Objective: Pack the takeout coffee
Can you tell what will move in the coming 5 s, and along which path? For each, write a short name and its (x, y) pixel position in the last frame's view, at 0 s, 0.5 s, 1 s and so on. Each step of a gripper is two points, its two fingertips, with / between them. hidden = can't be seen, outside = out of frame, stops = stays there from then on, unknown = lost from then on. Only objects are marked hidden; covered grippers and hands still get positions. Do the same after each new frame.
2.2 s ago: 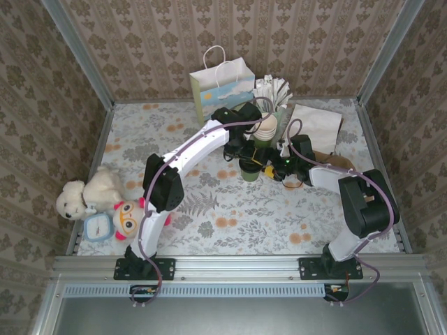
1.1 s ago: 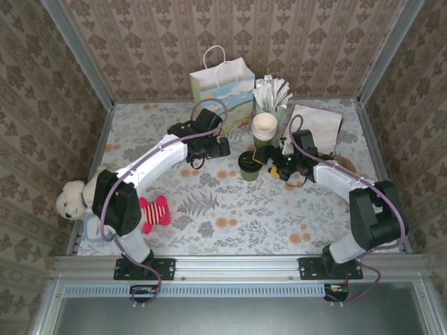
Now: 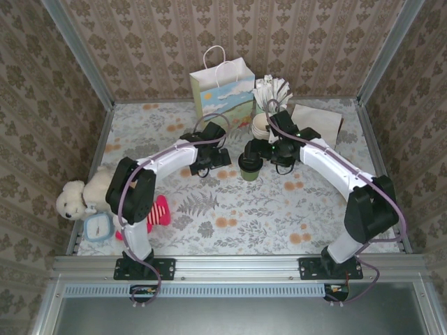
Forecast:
green coffee cup with black lid: (250, 166) (249, 167) (248, 167) (248, 167) (271, 168) (299, 162) (308, 148) (300, 134) (293, 131) (288, 129) (288, 128)
stack of white napkins: (314, 128) (314, 128) (314, 128) (314, 128) (313, 128) (311, 128) (310, 124) (313, 116) stops
robot's left gripper: (200, 169)/(223, 162) (206, 171)/(228, 165) (207, 172)/(229, 166) (205, 173)/(227, 166) (201, 169)/(223, 162) (203, 165)/(225, 157) (204, 161)/(226, 153) (208, 158)/(230, 151) (210, 154)/(232, 147) stops
robot's right gripper: (249, 155)/(272, 161) (239, 160)/(262, 162) (236, 163)/(261, 162) (238, 164)/(259, 163) (260, 169)/(280, 170) (297, 157)/(316, 163) (303, 141)/(321, 148) (293, 127)/(311, 135) (285, 122)/(303, 129) (281, 124)/(300, 131) (281, 124)/(301, 131)

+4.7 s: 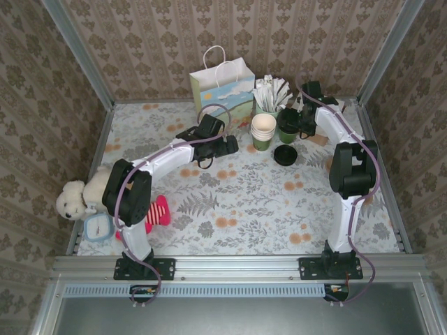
landscape-print paper bag: (224, 98) (224, 98) (224, 98) (224, 98) (224, 98) (223, 100) (215, 108) (218, 130) (230, 146) (244, 159) (243, 158)
robot's left gripper: (210, 153)/(232, 147) (209, 153)/(231, 147) (207, 151)/(229, 145) (180, 99)/(201, 87) (185, 86)/(203, 79) (192, 88)/(197, 86) (186, 91)/(187, 91) (189, 109)/(189, 109) (214, 125)/(215, 125) (221, 129)/(221, 129) (224, 123)/(224, 123)
robot's right gripper: (281, 124)/(300, 131) (281, 123)/(302, 131) (285, 118)/(307, 126) (310, 113)/(335, 122) (313, 116)/(339, 125) (314, 116)/(340, 125) (310, 118)/(336, 127) (280, 119)/(305, 121) (263, 134)/(285, 129) (260, 146)/(273, 140) (260, 146)/(264, 145)

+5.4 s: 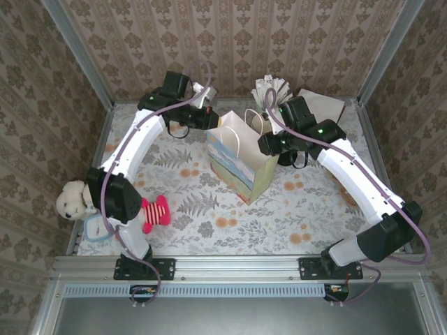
brown cardboard cup carrier: (347, 180) (347, 180) (349, 181) (349, 181) (348, 175) (339, 155) (325, 143) (303, 129) (278, 114) (260, 108) (252, 111)
robot's left gripper: (220, 124)/(220, 124) (214, 125)/(214, 125) (216, 125)/(217, 125) (186, 126)/(207, 119) (177, 124)/(199, 118) (206, 97)/(220, 112) (237, 97)/(238, 115) (245, 101)/(246, 107) (250, 107)/(250, 107) (238, 107)/(238, 107) (232, 102)/(232, 102)
robot's right gripper: (262, 145)/(268, 143) (293, 128)/(317, 132) (343, 163)/(356, 182) (340, 173)/(352, 190) (343, 177)/(349, 184) (340, 151)/(344, 155) (326, 139)/(329, 142) (312, 131)/(315, 132) (280, 107)/(282, 108) (260, 105)/(261, 106) (251, 109)/(252, 111)

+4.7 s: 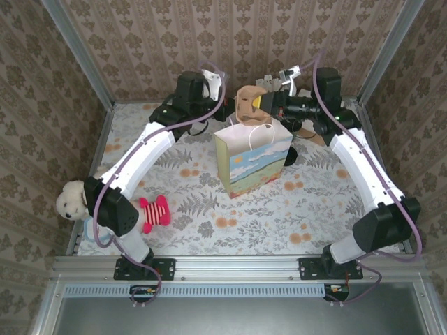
landscape-print paper bag: (252, 156) (243, 151) (244, 152) (244, 152) (243, 151) (243, 150) (244, 149) (244, 149) (244, 150) stops
brown cardboard cup carrier: (253, 106) (251, 115) (248, 125) (246, 134) (245, 143) (243, 149) stops
robot's left gripper: (235, 104)/(235, 104) (229, 100)/(229, 100) (230, 101)/(230, 101) (230, 97)/(230, 97) (222, 93)/(223, 93) (226, 89)/(226, 89) (229, 92)/(233, 93) (209, 120)/(225, 130) (224, 147)/(230, 156) (228, 142)/(229, 150) (230, 141)/(230, 151)
robot's right gripper: (254, 104)/(255, 105) (249, 114)/(251, 115) (247, 123)/(249, 125) (244, 137)/(247, 138) (242, 147)/(247, 147) (242, 153)/(247, 152) (241, 153)/(246, 152) stops

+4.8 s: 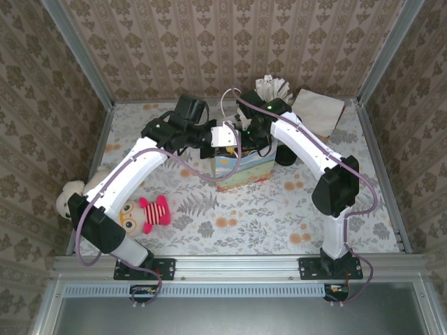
robot's left gripper: (233, 142)/(233, 149) (228, 144)/(227, 154) (225, 139)/(223, 154) (230, 145)/(228, 157) (233, 150)/(233, 150) (242, 140)/(242, 141) (214, 111)/(230, 128) (214, 123)/(228, 127) (226, 150)/(238, 152) (224, 147)/(237, 148) (223, 144)/(237, 144)

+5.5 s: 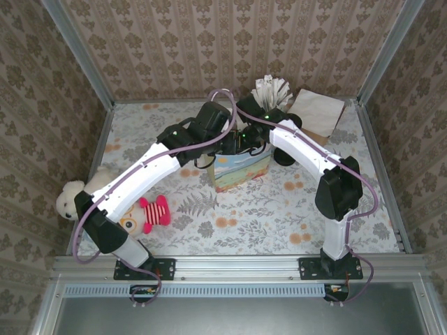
robot's left gripper: (235, 142)/(236, 142) (245, 147)/(245, 147) (242, 165)/(242, 165) (237, 155)/(240, 180) (208, 113)/(230, 127) (215, 132)/(233, 135) (236, 138)/(243, 139) (258, 155)/(261, 161) (244, 165)/(243, 184) (195, 103)/(210, 107) (211, 99)/(211, 99)

